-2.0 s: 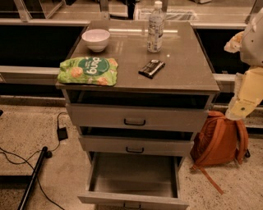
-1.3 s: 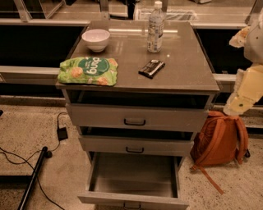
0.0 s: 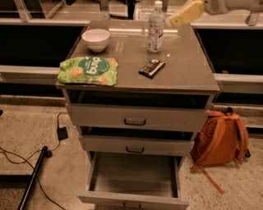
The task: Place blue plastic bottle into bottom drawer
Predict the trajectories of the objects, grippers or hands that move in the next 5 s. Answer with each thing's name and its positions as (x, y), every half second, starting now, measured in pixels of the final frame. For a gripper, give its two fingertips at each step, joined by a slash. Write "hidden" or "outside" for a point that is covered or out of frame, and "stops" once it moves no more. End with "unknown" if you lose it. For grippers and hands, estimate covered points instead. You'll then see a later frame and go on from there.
clear plastic bottle with blue label: (156, 28) (156, 28) (156, 28) (156, 28) (156, 28) (156, 28) (155, 27) (159, 24) (166, 18) (163, 29) (161, 40)
robot gripper with yellow fingers: (168, 23)/(184, 0) (155, 21)/(168, 5) (151, 21)/(163, 8) (149, 21)/(161, 9) (142, 21)/(154, 10) (138, 24)/(151, 15) (142, 25)/(155, 19) (150, 19)/(163, 13) (155, 15)/(171, 4) (153, 25)/(169, 15) (150, 36)/(168, 27)

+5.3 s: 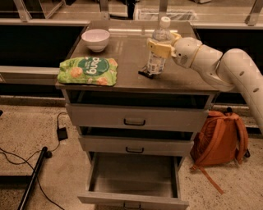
clear plastic bottle with blue label: (159, 47) (159, 56) (156, 69) (153, 77) (149, 95) (151, 115) (153, 127) (155, 135) (157, 142) (156, 150) (156, 157)
robot gripper with yellow fingers: (149, 43)/(167, 34) (148, 51)/(167, 43) (144, 64)/(164, 55) (141, 75)/(159, 63) (137, 93)/(153, 80) (141, 116)/(155, 102) (144, 130)/(156, 115) (146, 139)/(156, 124) (149, 148)/(157, 133) (149, 156)/(155, 141) (148, 164)/(154, 150)

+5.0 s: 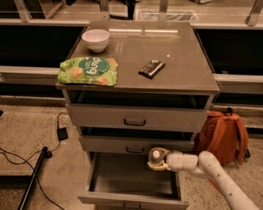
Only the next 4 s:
clear plastic bottle with blue label: (156, 157) (157, 161) (157, 164) (154, 170) (151, 174) (152, 175) stops
robot gripper with yellow fingers: (148, 164)/(154, 150) (149, 168)/(154, 154) (150, 171)/(155, 157) (148, 176)/(152, 163) (145, 180)/(149, 167) (145, 181)/(149, 169) (145, 182)/(149, 169) (146, 188)/(151, 165) (148, 195)/(153, 161)

